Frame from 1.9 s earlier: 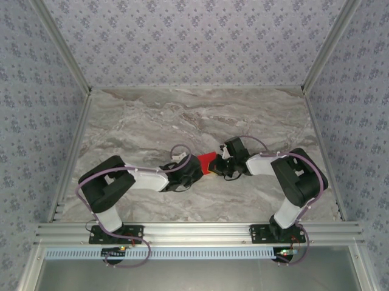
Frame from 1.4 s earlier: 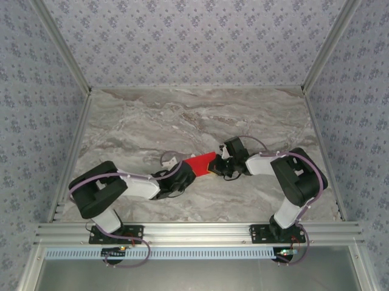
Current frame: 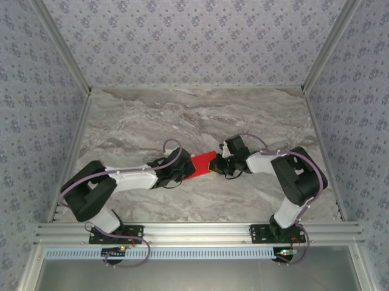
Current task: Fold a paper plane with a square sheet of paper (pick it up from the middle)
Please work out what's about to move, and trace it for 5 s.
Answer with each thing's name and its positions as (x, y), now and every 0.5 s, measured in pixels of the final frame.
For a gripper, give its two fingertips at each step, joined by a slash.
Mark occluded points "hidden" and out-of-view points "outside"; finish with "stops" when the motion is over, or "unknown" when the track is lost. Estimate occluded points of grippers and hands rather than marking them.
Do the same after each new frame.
red folded paper: (199, 165) (198, 165) (198, 165) (198, 165) (198, 165) (200, 168) (207, 171) (209, 173) stops
robot's left gripper: (192, 168)/(192, 168) (190, 173)/(190, 173) (191, 174)/(191, 174) (176, 154)/(187, 147) (134, 157)/(151, 144) (134, 161)/(152, 149) (144, 163)/(161, 152) (144, 166)/(161, 154) (145, 167)/(162, 156) (148, 167)/(164, 156) (150, 169)/(166, 157)
robot's right gripper: (209, 169)/(209, 169) (202, 170)/(203, 170) (225, 161)/(225, 161) (208, 162)/(208, 162) (177, 161)/(182, 161) (178, 176)/(185, 174) (199, 174)/(214, 170) (191, 174)/(207, 171) (200, 187)/(213, 179) (206, 176)/(222, 174) (202, 174)/(216, 172)

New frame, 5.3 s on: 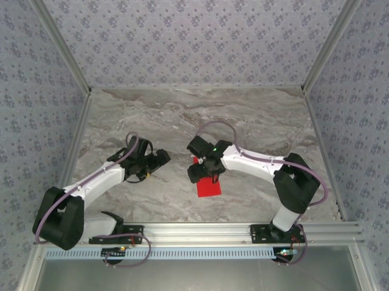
robot's left gripper: (151, 172)/(167, 160) (152, 173)/(167, 160) (153, 174)/(168, 161) (157, 174)/(172, 162) (163, 173)/(178, 161) (163, 173)/(178, 161) (159, 172)/(174, 160) stops
robot's right gripper: (195, 178)/(212, 171) (197, 191)/(216, 180) (199, 194)/(217, 184) (201, 192)/(218, 183) (201, 190)/(218, 183) (200, 194)/(217, 183) (197, 195)/(215, 184) (199, 193)/(216, 184) stops

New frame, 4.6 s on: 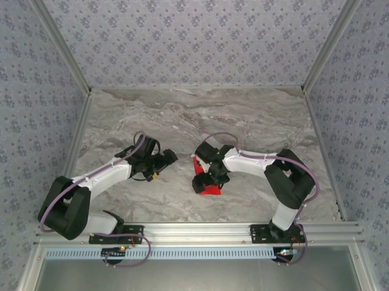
robot's left gripper: (159, 173)/(174, 161) (159, 173)/(175, 161) (160, 174)/(175, 161) (161, 173)/(176, 160) (164, 171)/(179, 158) (185, 167)/(193, 159) (193, 166)/(200, 159) (199, 164)/(203, 160) (202, 168)/(206, 164) (199, 171)/(205, 165) (199, 172)/(206, 166)
robot's right gripper: (199, 191)/(216, 184) (199, 190)/(216, 184) (200, 189)/(217, 185) (201, 193)/(217, 184) (204, 189)/(218, 185) (204, 185)/(216, 184) stops

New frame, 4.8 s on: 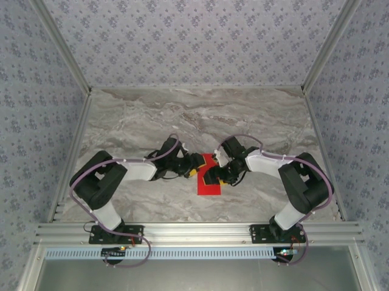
robot's left gripper: (199, 170)/(205, 164) (196, 174)/(203, 168) (192, 177)/(199, 172) (194, 186)/(202, 182) (195, 189)/(202, 185) (172, 180)/(179, 174) (165, 182)/(171, 175) (165, 182)/(171, 175) (171, 179)/(177, 172) (186, 178)/(191, 173) (201, 180)/(201, 180)
robot's right gripper: (205, 184)/(217, 184) (209, 181)/(218, 182) (210, 158)/(214, 159) (215, 158)/(219, 159) (215, 158)/(219, 159) (201, 181)/(215, 175) (201, 191)/(214, 182) (200, 191)/(213, 184) (203, 187)/(214, 184) (205, 185)/(214, 184) (205, 184)/(213, 184)

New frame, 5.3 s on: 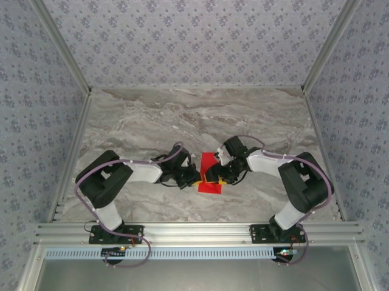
robot's left gripper: (201, 181)/(201, 181) (201, 181)/(201, 181) (204, 180)/(204, 180) (211, 178)/(211, 178) (212, 176)/(212, 176) (212, 176)/(212, 176) (211, 175)/(211, 175) (212, 170)/(213, 169) (213, 171)/(213, 171) stops
robot's right gripper: (206, 181)/(215, 183) (212, 169)/(217, 171) (214, 179)/(217, 179) (217, 175)/(221, 176) (218, 176)/(226, 178) (212, 176)/(221, 178) (218, 177)/(219, 177) stops

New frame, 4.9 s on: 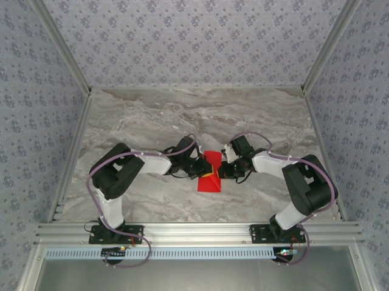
red folded paper: (210, 172) (210, 172) (210, 172) (210, 172) (210, 172) (209, 172) (208, 172) (204, 171) (200, 170) (195, 169) (195, 169)
robot's left gripper: (213, 173)/(213, 173) (212, 173)/(212, 173) (213, 173)/(213, 173) (211, 177)/(211, 177) (211, 177)/(211, 177) (210, 177)/(210, 177) (209, 177)/(209, 177) (200, 175)/(200, 175) (195, 176)/(195, 176) (195, 175)/(195, 175) (190, 171)/(190, 171)
robot's right gripper: (218, 176)/(219, 176) (218, 176)/(220, 176) (218, 175)/(219, 175) (217, 175)/(218, 175) (216, 175)/(217, 175) (215, 174)/(216, 174) (216, 173)/(220, 173) (214, 170)/(219, 171) (205, 171)/(209, 172) (202, 171)/(205, 172) (200, 172)/(200, 172)

